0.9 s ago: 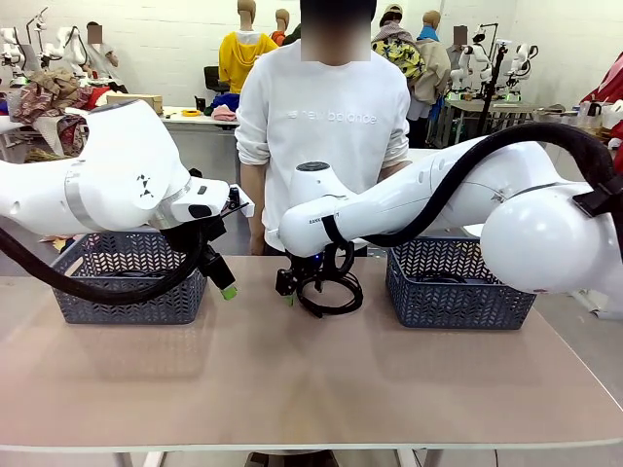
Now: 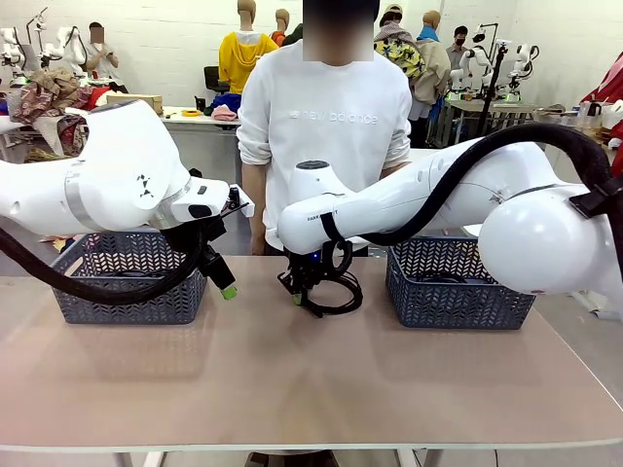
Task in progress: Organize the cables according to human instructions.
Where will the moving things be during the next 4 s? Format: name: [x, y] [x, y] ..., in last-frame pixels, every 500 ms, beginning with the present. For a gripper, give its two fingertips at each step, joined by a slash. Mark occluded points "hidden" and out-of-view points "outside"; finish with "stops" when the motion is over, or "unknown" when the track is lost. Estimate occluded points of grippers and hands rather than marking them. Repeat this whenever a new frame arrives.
coiled black cable: [330, 293] [338, 275] [346, 257] [354, 238] [394, 241] [431, 245] [443, 247] [445, 261] [444, 288]
robot's right gripper: [301, 301]/[300, 301] [301, 299]/[297, 300] [308, 269]/[305, 271] [350, 256]/[349, 259] [402, 252]/[402, 255] [438, 267]/[438, 270] [453, 271]/[454, 274] [450, 266]/[452, 271] [449, 259]/[454, 273]

